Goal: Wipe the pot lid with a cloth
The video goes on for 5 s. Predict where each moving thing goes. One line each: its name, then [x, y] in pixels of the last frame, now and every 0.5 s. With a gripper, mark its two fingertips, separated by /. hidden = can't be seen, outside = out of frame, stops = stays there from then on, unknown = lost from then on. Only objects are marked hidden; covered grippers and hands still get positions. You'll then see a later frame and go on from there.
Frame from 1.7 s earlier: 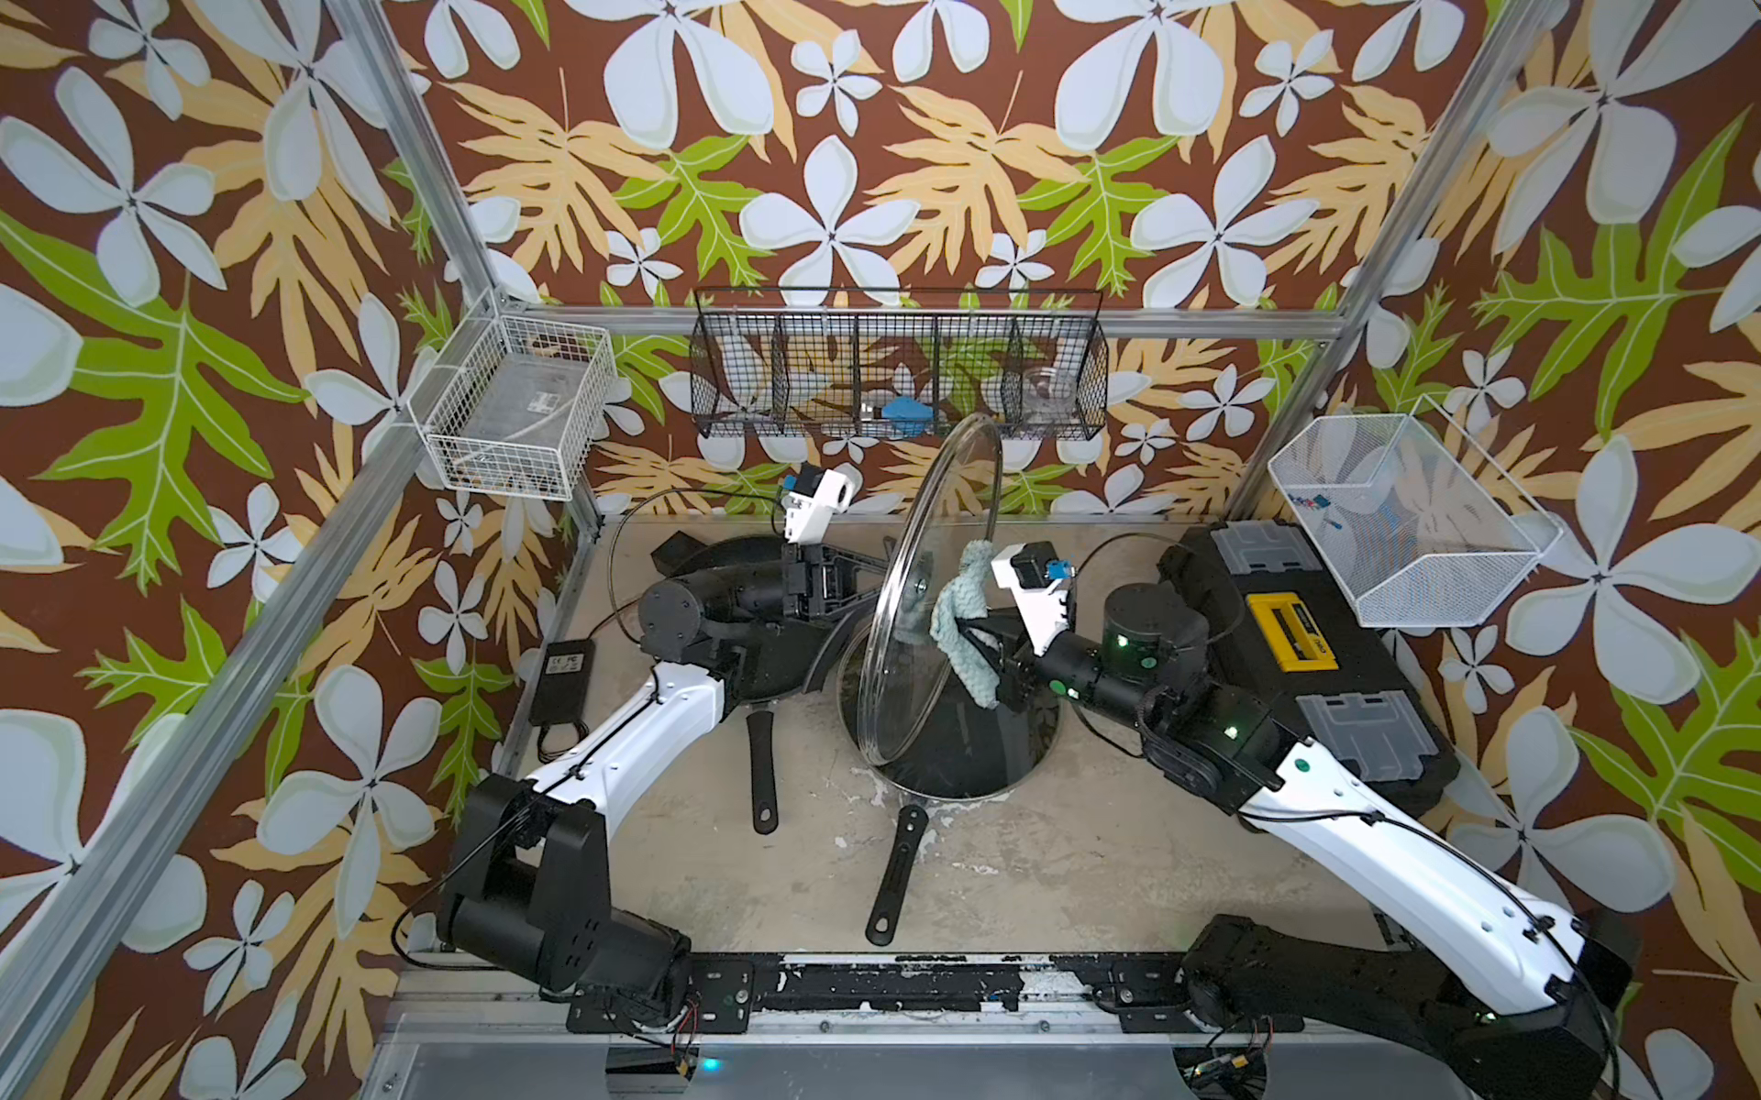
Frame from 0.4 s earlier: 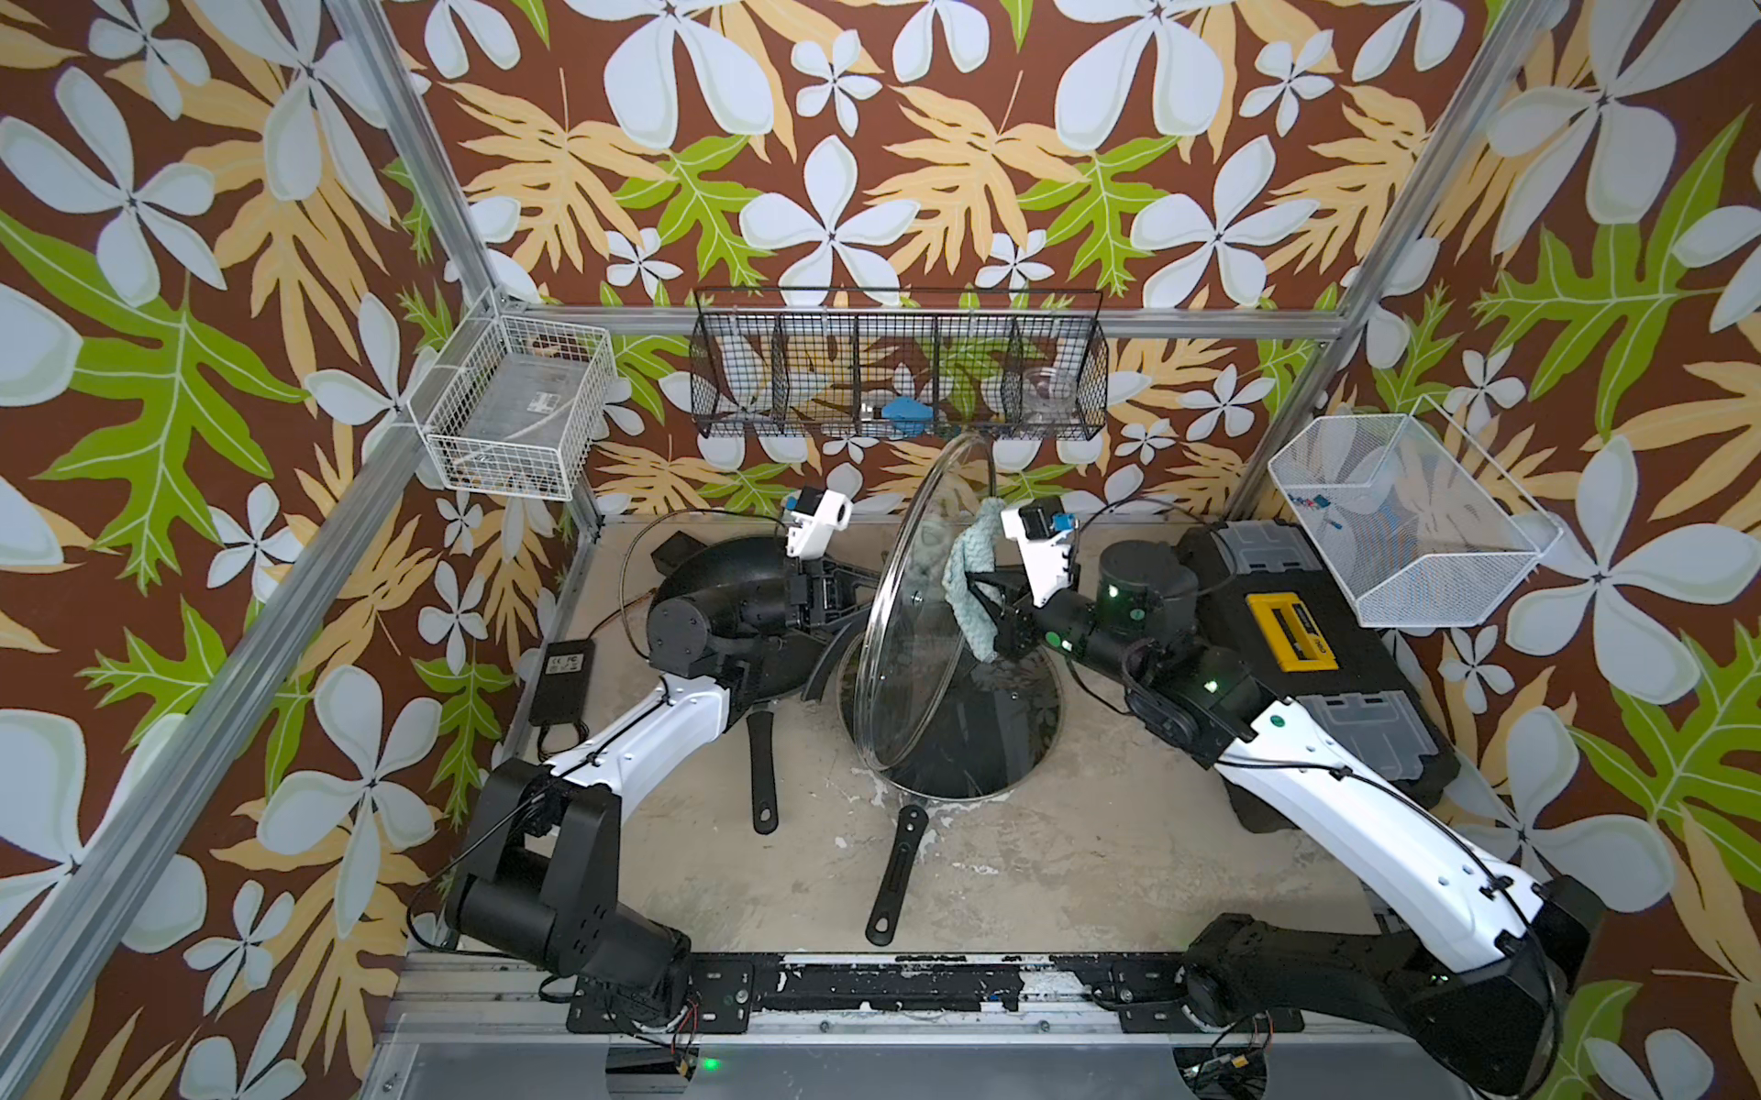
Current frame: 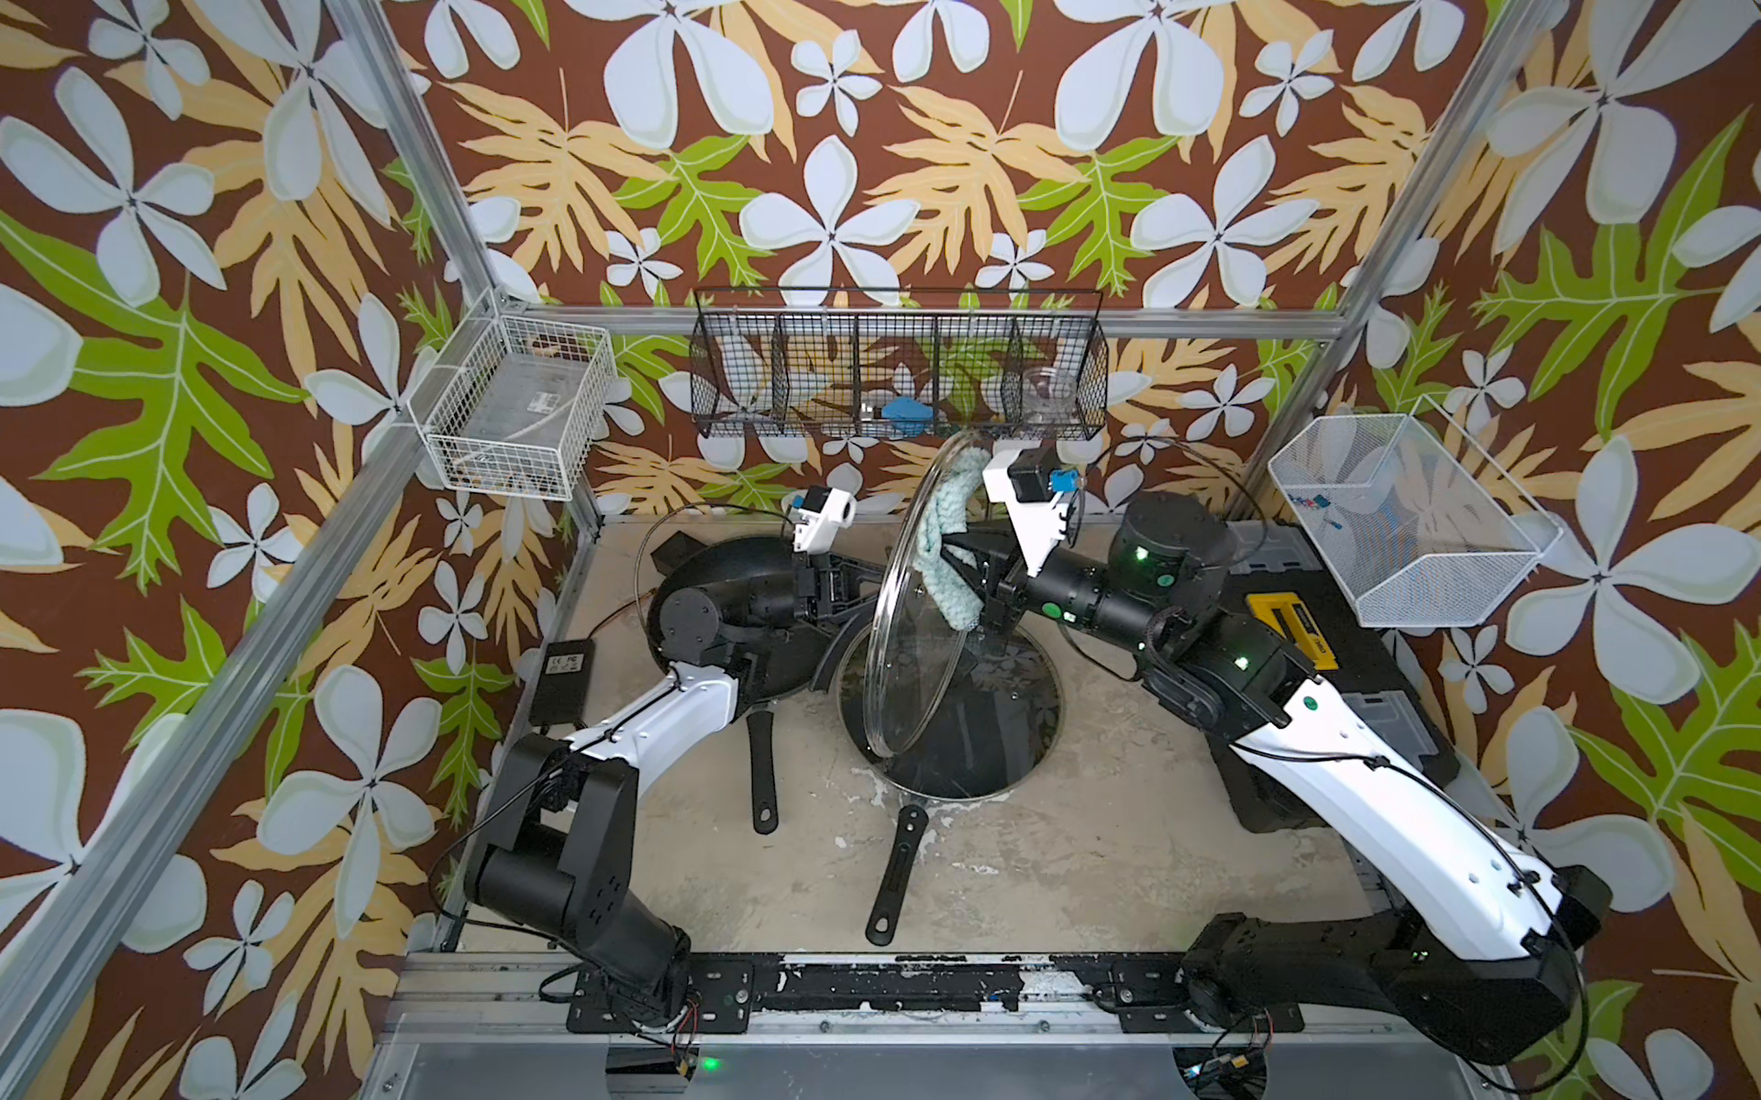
light green cloth: [949, 539] [923, 648] [967, 529] [952, 581] [911, 639] [963, 509] [927, 609] [913, 655] [962, 551] [920, 636] [937, 602]
robot's right gripper: [925, 539]/[926, 537] [892, 671]/[893, 669] [951, 510]/[952, 508] [942, 567]/[944, 565] [868, 680]/[869, 677] [949, 506]/[951, 504] [910, 583]/[911, 581] [893, 649]/[895, 647] [967, 508]/[968, 506] [896, 655]/[898, 653] [931, 593]/[932, 591]

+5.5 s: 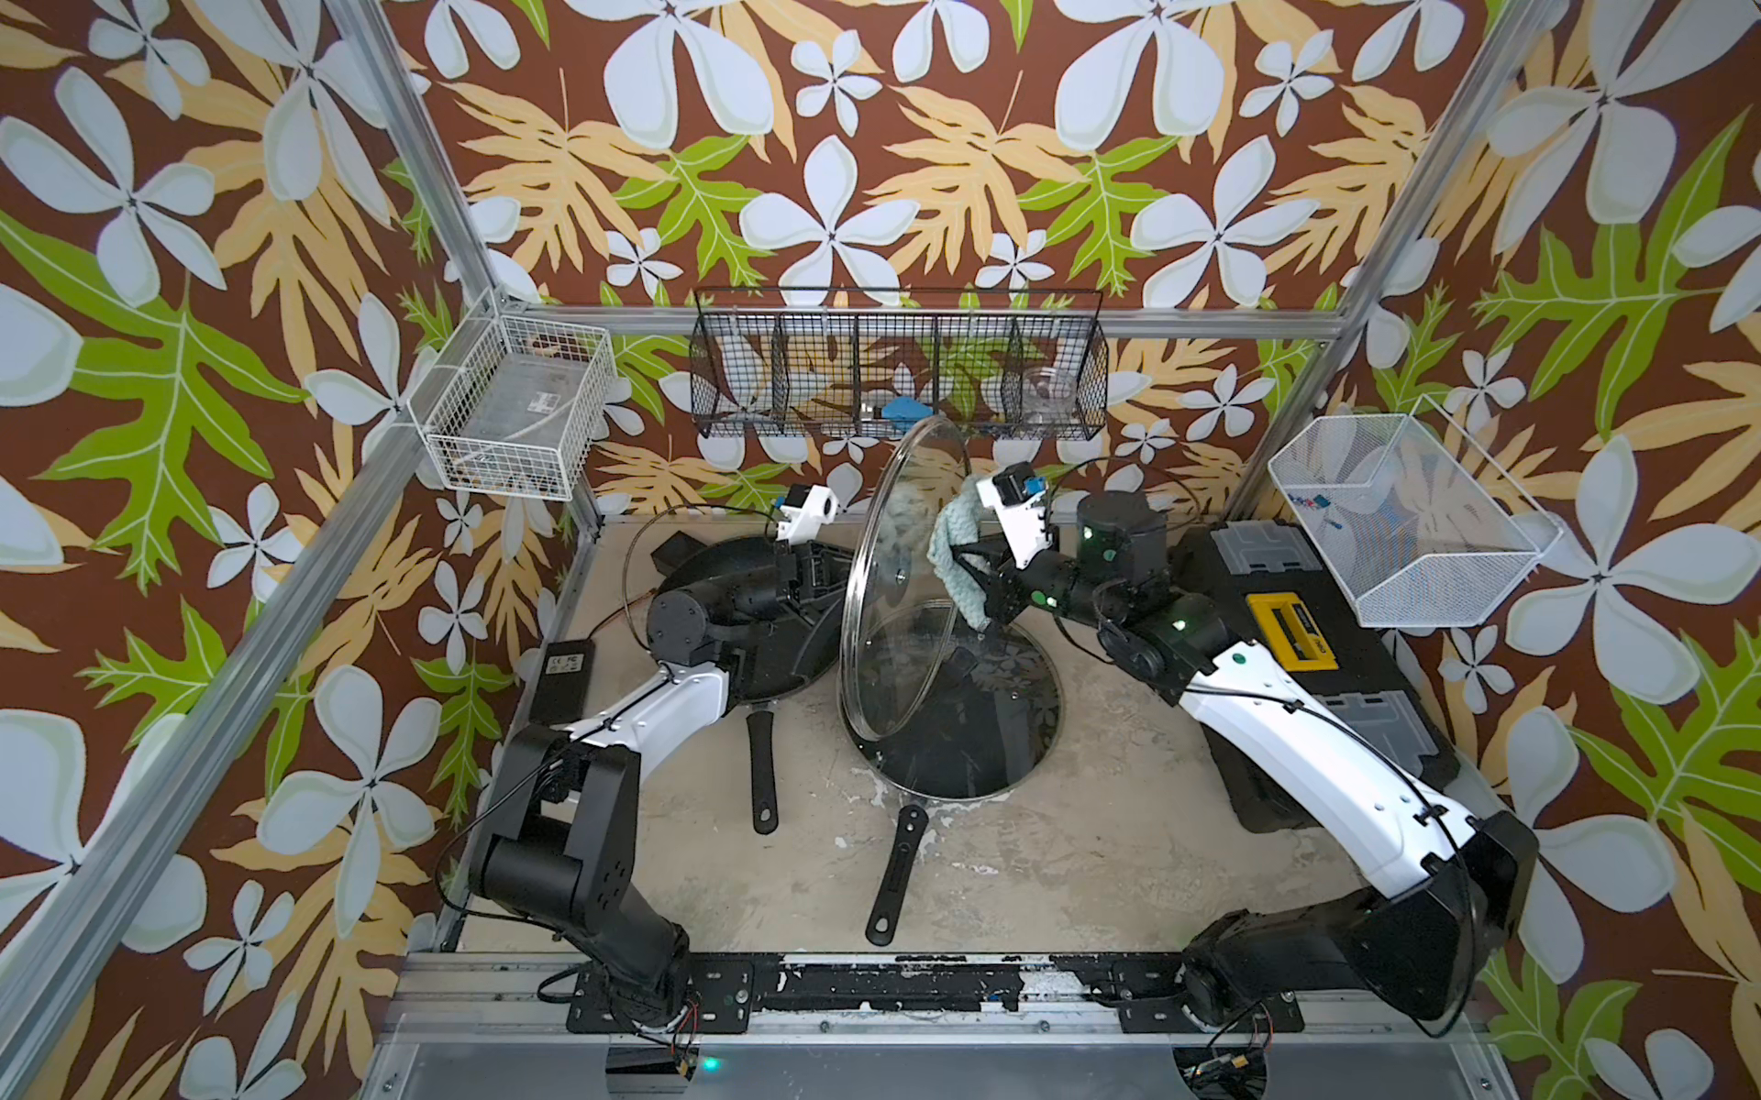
light green cloth: [960, 553] [928, 647] [955, 586] [947, 573] [905, 664] [914, 675] [934, 667] [915, 658] [886, 649] [905, 645] [923, 641]
robot's right gripper: [950, 551]/[951, 550] [890, 700]/[891, 698] [958, 551]/[959, 550] [953, 585]/[954, 584] [888, 692]/[889, 690] [867, 638]/[868, 636] [923, 688]/[924, 687] [924, 526]/[926, 525] [858, 654]/[860, 651] [893, 491]/[895, 489] [967, 534]/[969, 533]

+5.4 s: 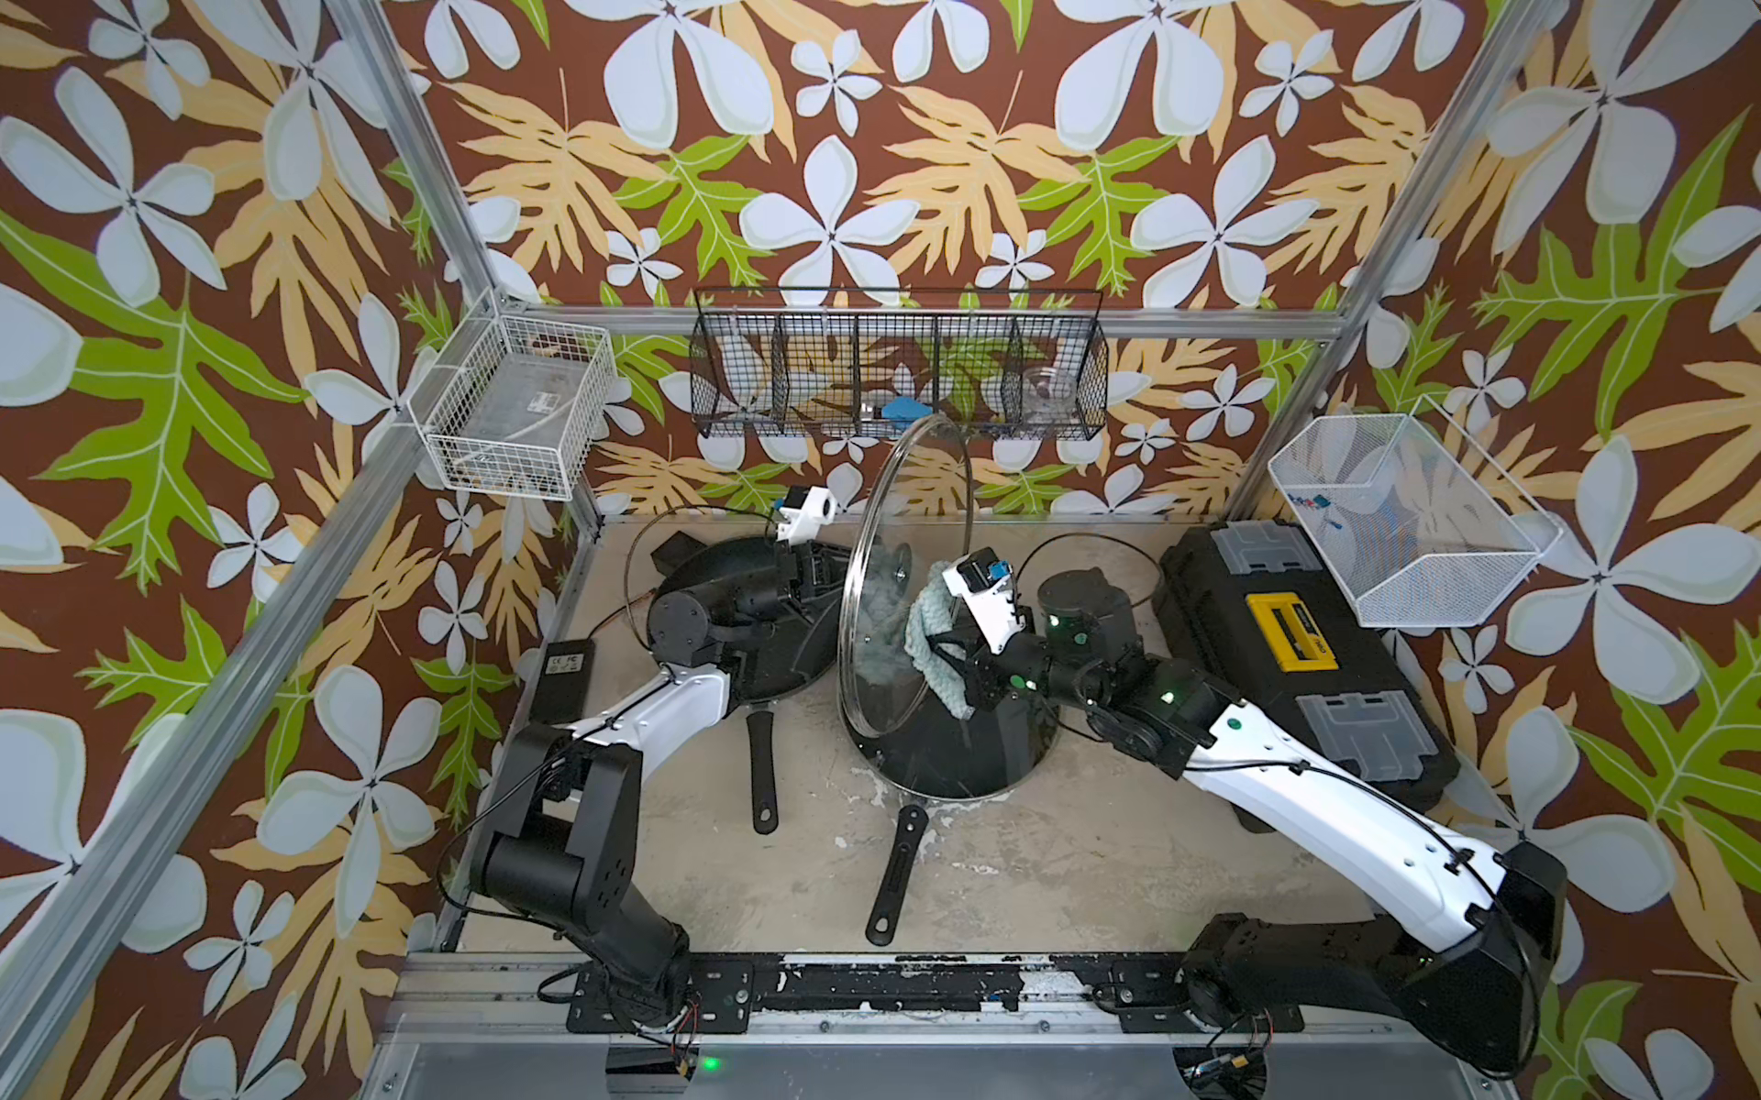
light green cloth: [938, 638] [938, 669] [945, 599] [943, 511] [906, 573] [940, 509] [901, 605] [946, 479] [919, 542] [905, 603] [942, 520]
robot's right gripper: [928, 641]/[929, 640] [888, 702]/[890, 700] [958, 599]/[959, 598] [928, 502]/[930, 500] [894, 578]/[895, 576] [925, 509]/[927, 507] [880, 606]/[881, 603] [941, 460]/[942, 459] [905, 539]/[906, 537] [865, 676]/[867, 674] [934, 518]/[936, 516]

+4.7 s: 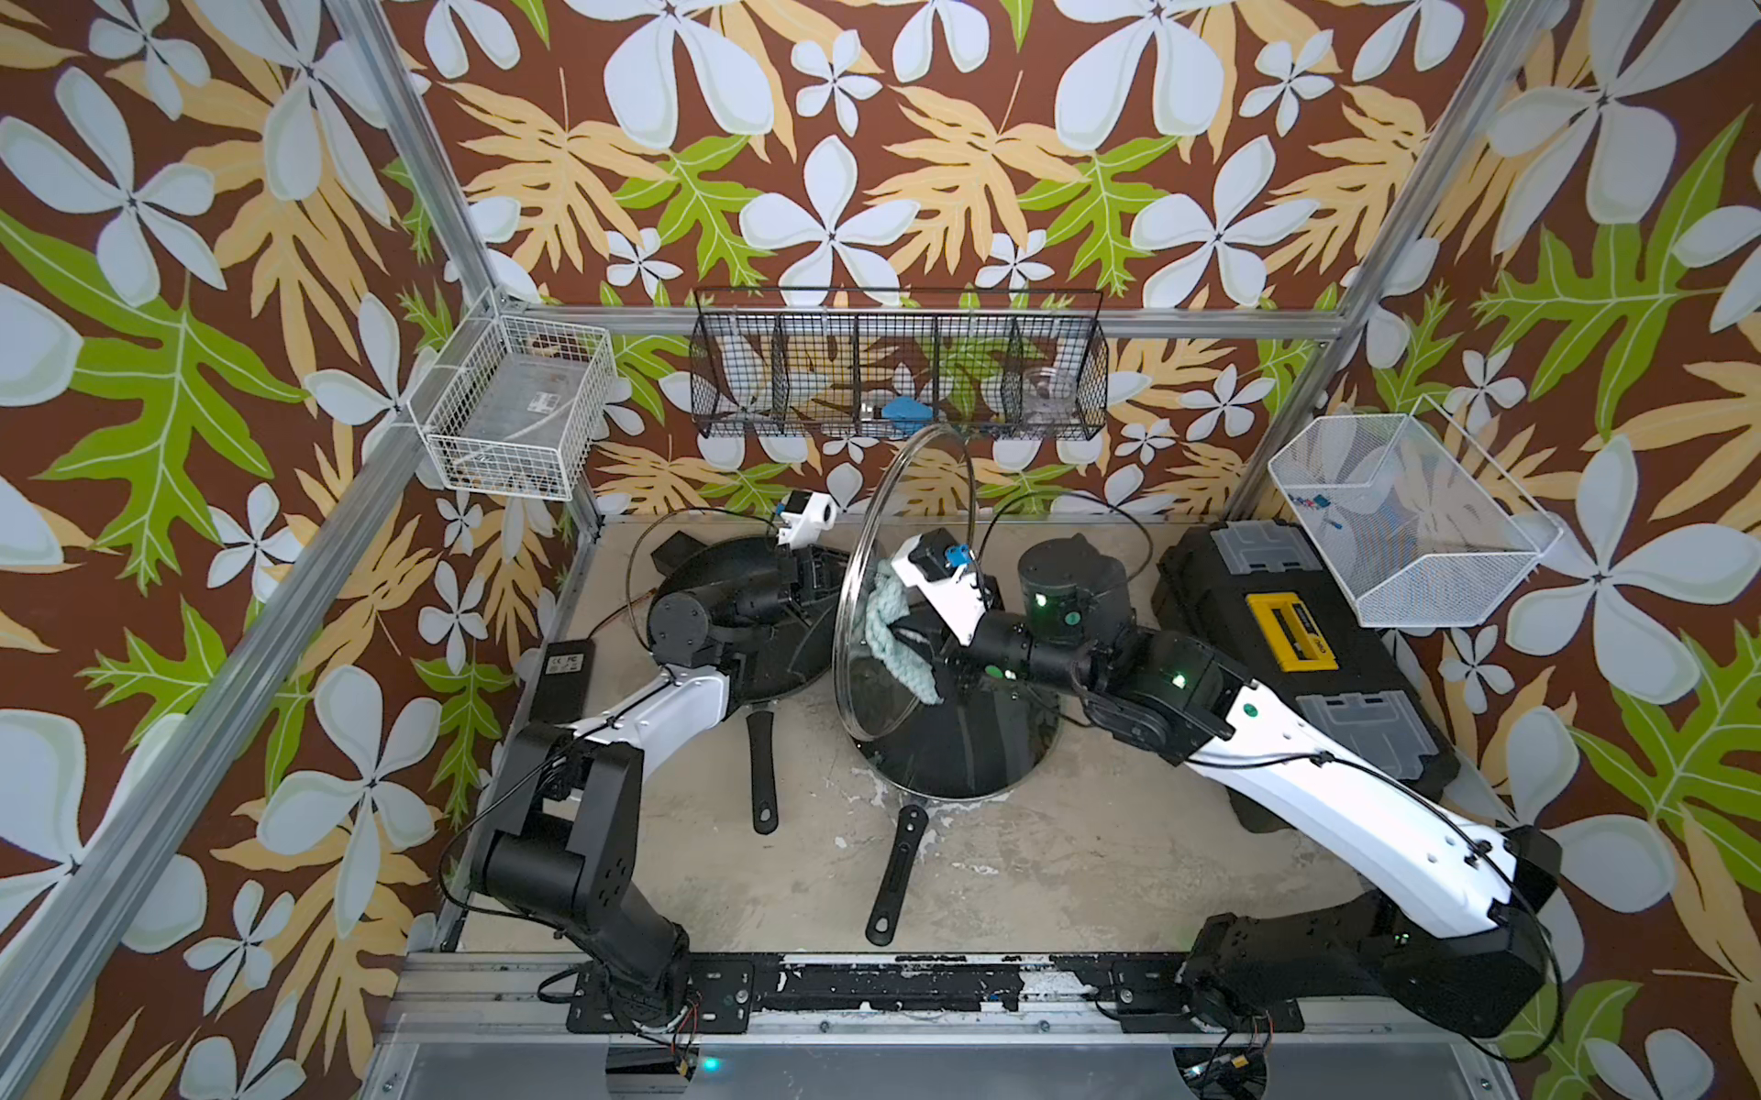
light green cloth: [900, 627] [936, 538] [905, 627] [914, 680] [942, 567] [929, 504] [950, 575] [905, 662] [890, 660] [927, 643] [911, 518]
robot's right gripper: [883, 623]/[884, 621] [946, 482]/[948, 481] [888, 630]/[889, 628] [899, 692]/[900, 690] [935, 555]/[937, 554] [921, 487]/[922, 486] [954, 580]/[955, 579] [873, 673]/[874, 671] [866, 688]/[867, 685] [929, 634]/[930, 633] [889, 518]/[891, 516]

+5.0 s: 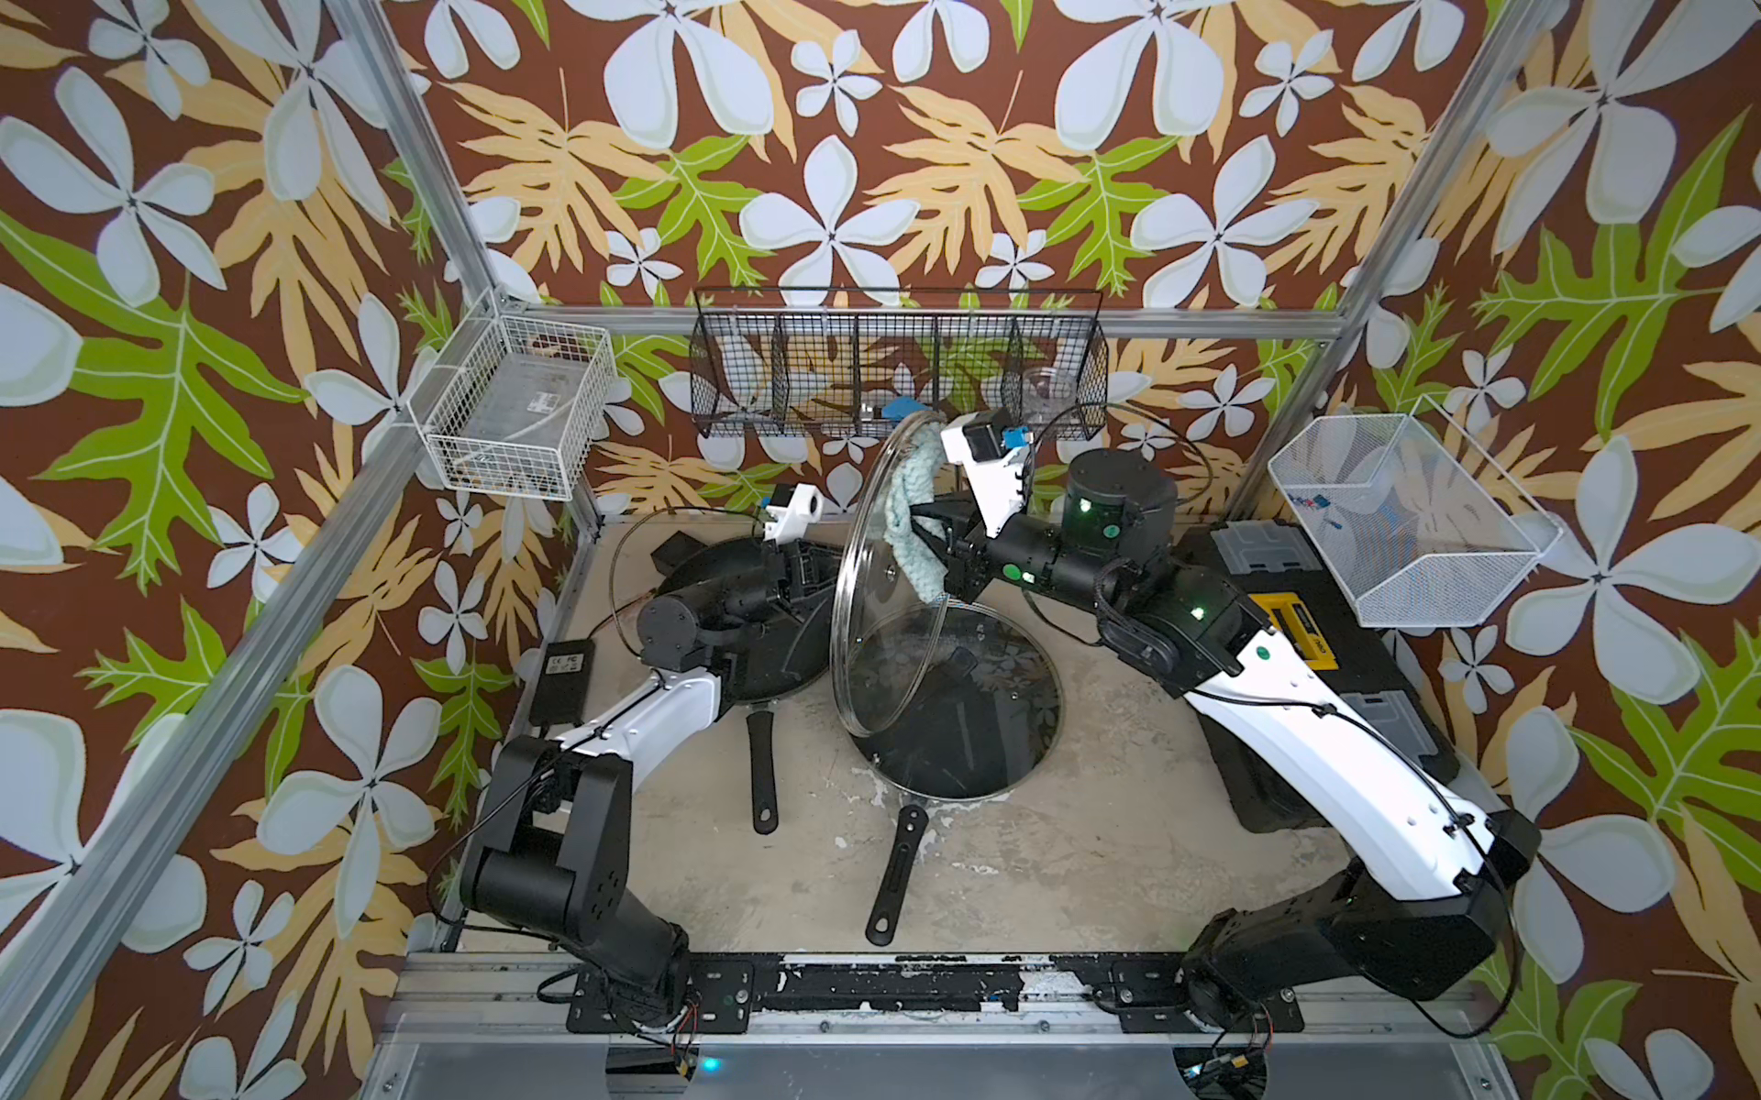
glass pot lid: [894, 572] [892, 569] [897, 572] [897, 576] [895, 581] [897, 582] [897, 579] [891, 565] [865, 537] [824, 554] [814, 558]
light green cloth: [914, 514] [877, 576] [933, 515] [922, 614] [892, 688] [907, 657] [924, 589] [962, 632] [1033, 583] [935, 585] [876, 590]
robot's left gripper: [885, 569]/[876, 557] [884, 566]/[874, 554] [885, 567]/[875, 555] [885, 569]/[876, 557] [886, 573]/[877, 561] [885, 573]/[876, 561] [883, 568]/[874, 556] [878, 567]/[870, 561] [816, 533]/[829, 530] [789, 563]/[815, 574] [784, 563]/[811, 578]
robot's right gripper: [897, 513]/[899, 511] [853, 593]/[854, 591] [934, 491]/[936, 489] [917, 632]/[919, 631] [861, 685]/[862, 682] [911, 664]/[913, 663] [875, 583]/[876, 581] [956, 632]/[957, 630] [1026, 578]/[1028, 576] [910, 588]/[913, 586] [875, 620]/[877, 618]

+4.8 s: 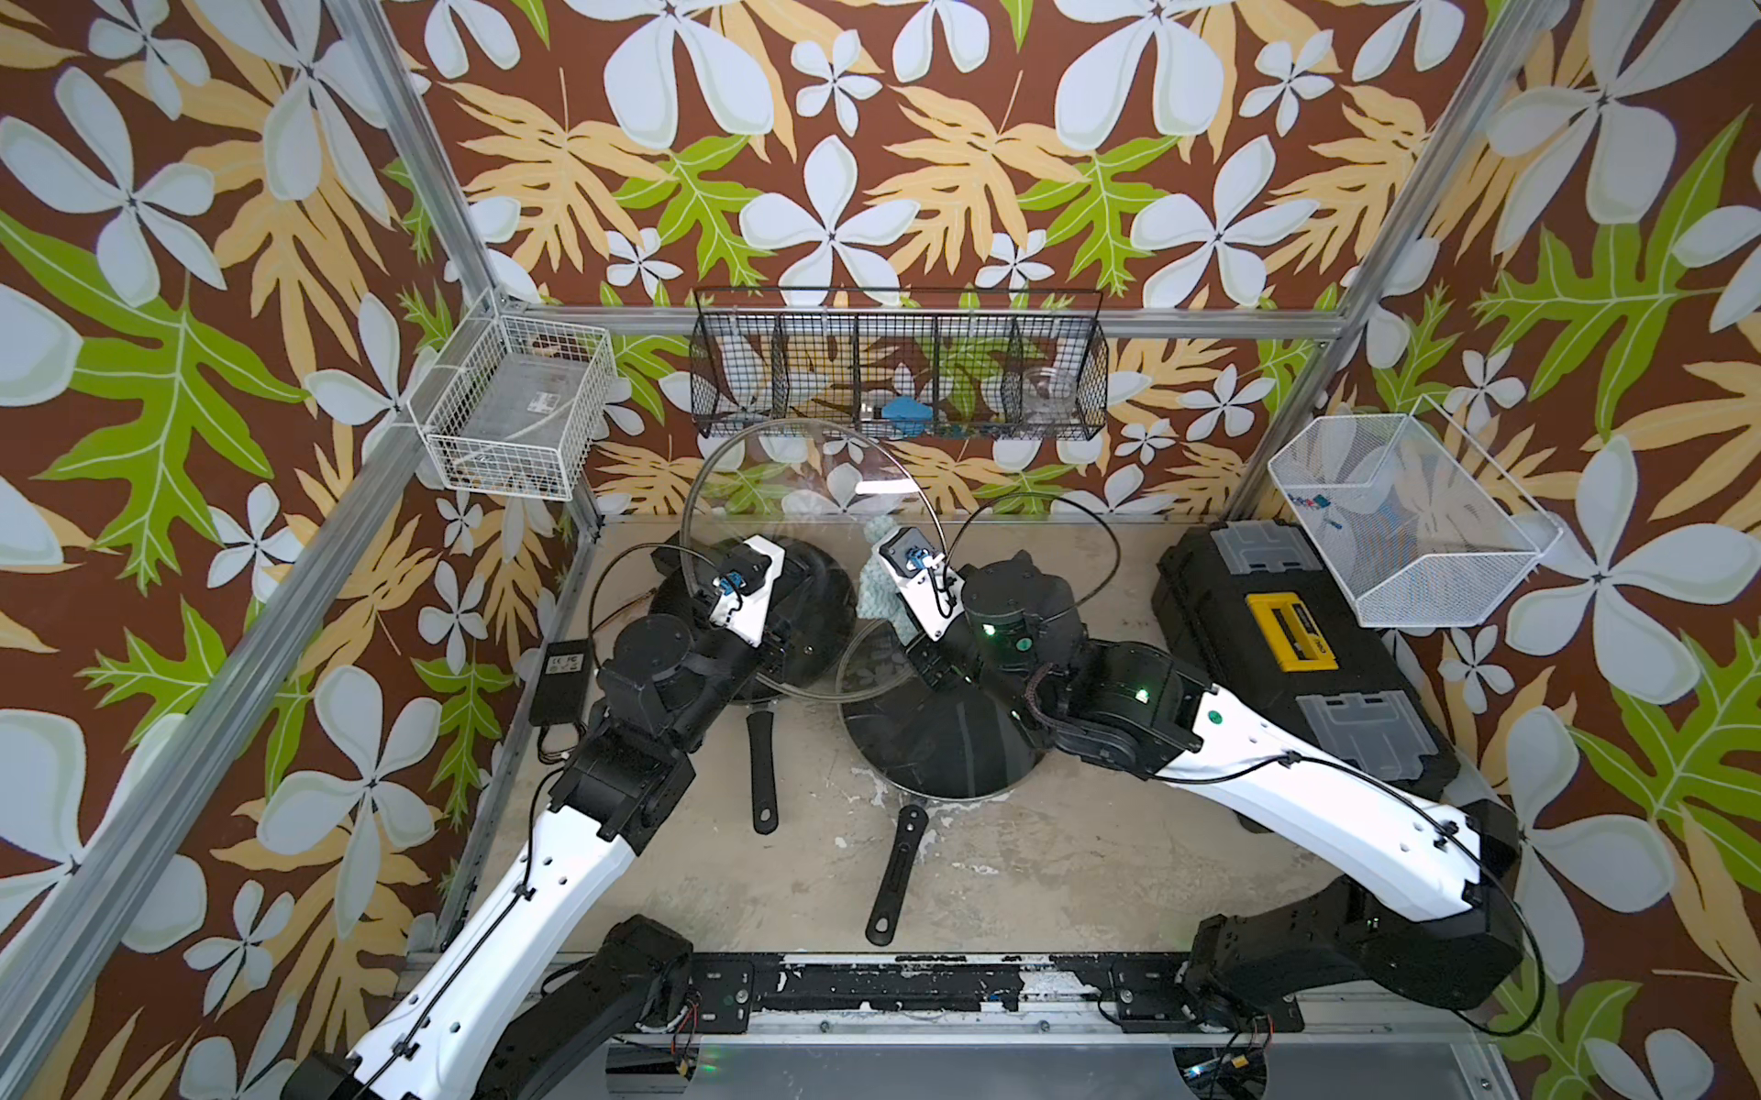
glass pot lid: [814, 558] [814, 558] [814, 567] [810, 567] [822, 611] [841, 654] [849, 654] [848, 654] [856, 650] [855, 624] [860, 612]
light green cloth: [889, 575] [850, 621] [840, 621] [852, 599] [827, 530] [784, 569] [809, 553] [773, 592] [881, 593] [878, 626] [863, 614]
robot's left gripper: [785, 564]/[811, 579] [784, 562]/[811, 577] [784, 578]/[810, 595] [790, 576]/[816, 595] [808, 618]/[823, 644] [838, 674]/[836, 696] [839, 674]/[835, 694] [838, 671]/[835, 691] [842, 669]/[846, 692] [834, 625]/[852, 650] [829, 617]/[848, 642]
robot's right gripper: [898, 591]/[901, 589] [847, 651]/[849, 649] [886, 585]/[888, 583] [855, 635]/[857, 633] [844, 536]/[847, 534] [785, 594]/[786, 592] [820, 572]/[821, 570] [771, 612]/[773, 609] [912, 592]/[914, 590] [888, 654]/[890, 652] [871, 646]/[873, 644]

